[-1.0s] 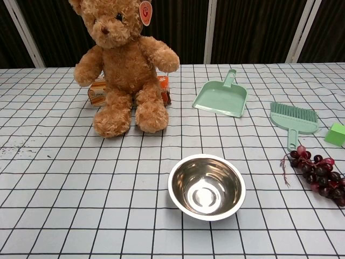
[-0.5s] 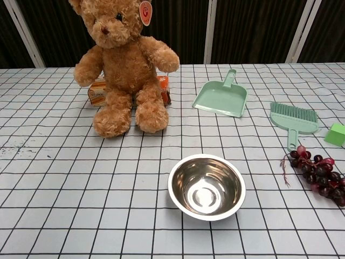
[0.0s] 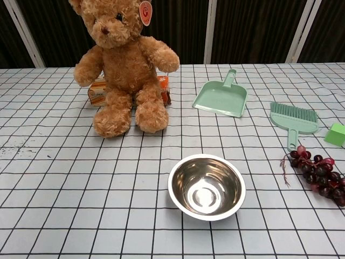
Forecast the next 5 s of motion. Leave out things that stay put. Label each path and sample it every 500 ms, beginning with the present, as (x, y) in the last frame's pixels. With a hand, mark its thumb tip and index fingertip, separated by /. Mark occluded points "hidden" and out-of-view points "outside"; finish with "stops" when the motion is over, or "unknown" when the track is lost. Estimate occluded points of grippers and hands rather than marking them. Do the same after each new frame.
left robot hand: outside (41, 77)/(38, 53) (61, 55)/(54, 42) (80, 59)/(76, 52) (90, 65)/(85, 60) (96, 67)/(89, 62) (97, 67)/(90, 61) (96, 67)/(89, 61) (96, 68)/(90, 62) (93, 68)/(86, 61) (77, 58)/(70, 46)

